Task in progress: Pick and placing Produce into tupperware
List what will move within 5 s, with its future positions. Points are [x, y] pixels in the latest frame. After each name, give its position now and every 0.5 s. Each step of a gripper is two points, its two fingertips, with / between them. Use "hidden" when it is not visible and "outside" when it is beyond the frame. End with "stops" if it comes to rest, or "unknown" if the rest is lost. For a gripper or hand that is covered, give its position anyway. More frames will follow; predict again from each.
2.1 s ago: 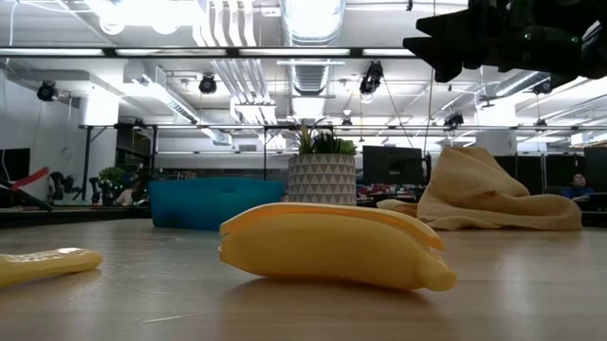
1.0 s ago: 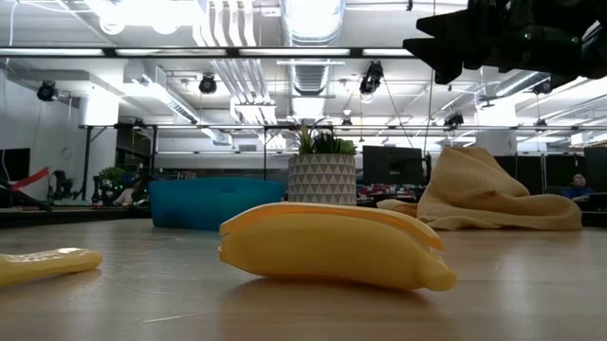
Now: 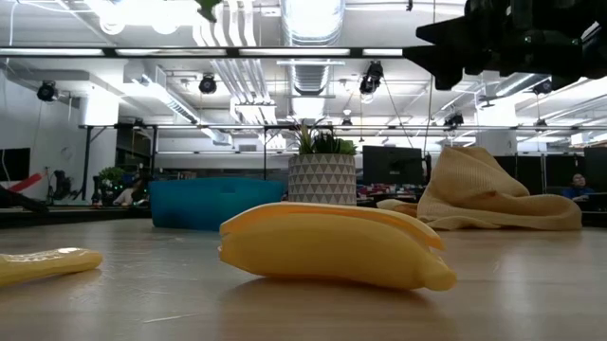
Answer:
green toy fruit: [207, 2] [222, 58] [231, 129] [230, 156] [231, 167] [231, 173] hidden hidden hidden hidden hidden
robot's left gripper: outside [224, 53]/[222, 46] [233, 123]/[235, 120] [233, 149]/[235, 148] [233, 163]/[235, 163] [232, 167]/[235, 168] [234, 162]/[236, 160] [247, 73]/[239, 56] outside outside outside

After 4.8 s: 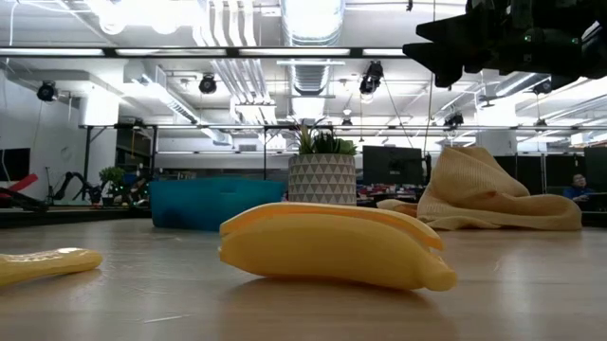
robot's left gripper: outside [205, 2]/outside [147, 89]/[150, 35] [90, 131]/[109, 81] [86, 174]/[111, 144] [82, 175]/[111, 148] [39, 173]/[87, 142] [48, 207]/[112, 176] [7, 238]/[75, 221] outside/[55, 248] outside/[57, 259]
robot's right gripper: [412, 33]/[401, 50] [412, 33]/[401, 49] [412, 33]/[401, 49] [412, 34]/[401, 48] [412, 34]/[401, 48] [412, 34]/[401, 47] [412, 31]/[401, 43] [413, 41]/[401, 56] [413, 50]/[402, 68] stops

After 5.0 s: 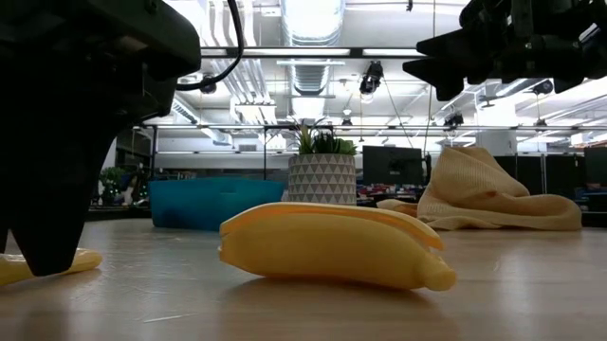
slim yellow toy vegetable: [34, 265] [34, 264] [33, 264] [26, 264] hidden hidden hidden hidden [219, 24] [212, 125] [206, 158]
robot's left gripper: outside/[57, 259] outside/[28, 268] outside outside [24, 209]/[25, 209] outside outside outside [215, 25]/[215, 24] [211, 121]/[211, 121] [205, 155]/[205, 155]

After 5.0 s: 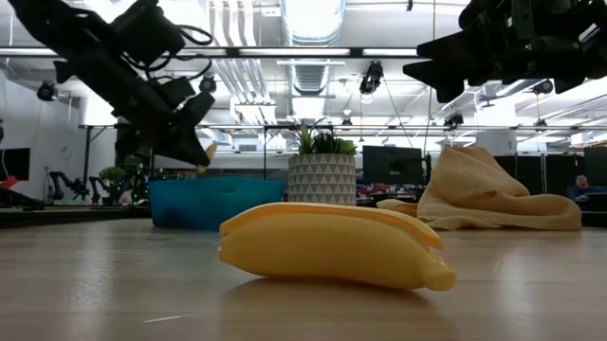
slim yellow toy vegetable: [206, 158] [203, 170] [200, 179] [200, 180] hidden hidden hidden hidden hidden hidden hidden
robot's left gripper: [205, 155]/[205, 155] [203, 164]/[204, 164] [198, 177]/[198, 177] [196, 177]/[199, 177] [203, 168]/[212, 167] [266, 42]/[264, 28] outside outside outside [310, 40]/[292, 11] [282, 118]/[243, 99]

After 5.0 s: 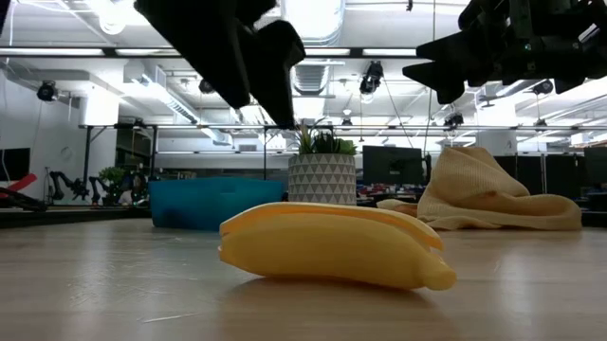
yellow toy banana: [335, 245] [335, 245] [335, 245] [335, 245] [335, 245] [335, 245] [336, 242] [343, 240] [344, 236] [329, 214] [288, 184]
robot's left gripper: [282, 118]/[243, 99] [291, 147]/[266, 124] [287, 173]/[272, 141] [287, 178]/[271, 153] [290, 236]/[279, 239] [310, 243]/[311, 249] [310, 248]/[308, 256] [313, 248]/[312, 252] [315, 243]/[313, 247] [311, 211]/[312, 214] [275, 174]/[274, 180]

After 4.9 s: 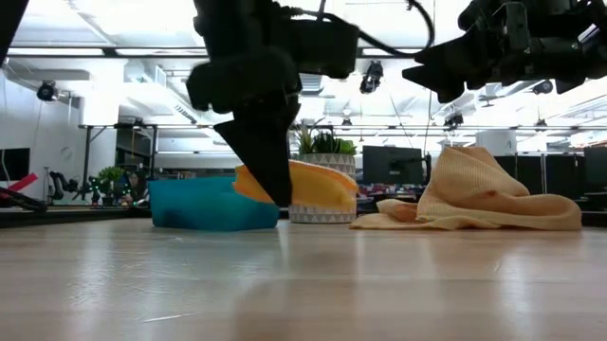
yellow toy banana: [296, 186] [258, 176] [221, 166] [199, 167] [199, 184] [200, 201] [206, 210] stops
teal plastic container: [216, 204] [216, 204] [216, 204] [214, 204] [207, 204] [201, 204] stops
robot's left gripper: [282, 185]/[281, 191] [260, 134]/[259, 137] [219, 133]/[219, 138] [189, 169]/[188, 174] [193, 178]/[192, 182] [193, 178]/[191, 184] [232, 129]/[232, 130] outside [220, 2]/outside [170, 34]/[165, 24] [152, 59]/[147, 53]
robot's right gripper: [412, 60]/[401, 75] [412, 63]/[402, 78] [412, 62]/[402, 78] [413, 62]/[402, 79] [413, 62]/[402, 79] [413, 62]/[402, 79] [413, 62]/[402, 79] [413, 63]/[402, 79] [414, 69]/[403, 85] stops

